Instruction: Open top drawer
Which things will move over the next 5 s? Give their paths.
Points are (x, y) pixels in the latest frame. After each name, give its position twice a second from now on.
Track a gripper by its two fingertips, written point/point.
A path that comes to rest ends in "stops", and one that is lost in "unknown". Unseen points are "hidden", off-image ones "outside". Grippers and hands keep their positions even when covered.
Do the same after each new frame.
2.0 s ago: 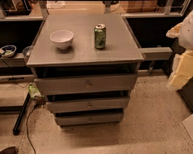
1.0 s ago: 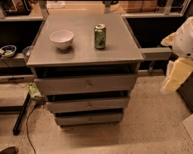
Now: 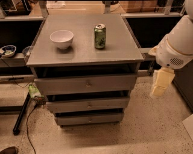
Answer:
robot gripper: (149, 53)/(153, 96) (150, 53)/(151, 96) (146, 55)/(143, 94) (141, 59)/(137, 95) (139, 65)/(134, 100) (138, 69)/(134, 104) (138, 71)/(133, 105) (133, 69)/(128, 100) (128, 67)/(123, 95) (128, 67)/(121, 95) (127, 68)/(119, 94)

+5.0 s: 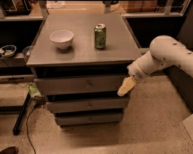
robot gripper: (127, 68)/(119, 94) (125, 68)/(117, 94) (123, 69)/(114, 94) (121, 69)/(112, 93) (119, 69)/(109, 93) (118, 71)/(109, 95) (117, 73)/(109, 97) (119, 75)/(113, 100) (120, 76)/(116, 102) (121, 76)/(118, 103) (119, 73)/(115, 102)

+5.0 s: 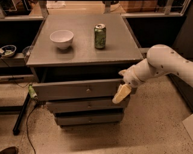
gray wooden top drawer: (87, 82) (87, 82) (87, 82) (87, 82) (87, 82) (87, 84) (87, 86) (87, 87) stops
robot gripper: (119, 73)/(115, 102) (118, 72)/(113, 100) (117, 73)/(113, 100) (117, 74)/(112, 102) (117, 76)/(112, 103) (117, 78)/(113, 105) (117, 82)/(116, 109) (119, 85)/(121, 114) (119, 86)/(122, 115) (117, 83)/(120, 112) (117, 80)/(119, 110)

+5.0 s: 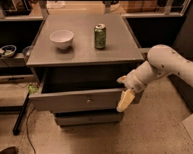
gray wooden top drawer: (87, 88) (87, 88) (87, 88) (87, 89) (87, 91) (87, 95) stops
robot gripper: (117, 80)/(119, 110) (117, 83)/(119, 112) (116, 85)/(118, 114) (116, 88)/(119, 118) (118, 92)/(123, 123) (127, 101)/(136, 137) (130, 104)/(140, 141) (130, 101)/(137, 137) (130, 94)/(134, 131) (127, 96)/(132, 133) (124, 99)/(129, 135)

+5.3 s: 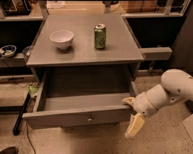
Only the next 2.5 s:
robot gripper: (122, 101)/(128, 136) (123, 102)/(130, 138) (123, 102)/(131, 139) (123, 103)/(134, 142) (128, 111)/(147, 148) (133, 119)/(158, 153)

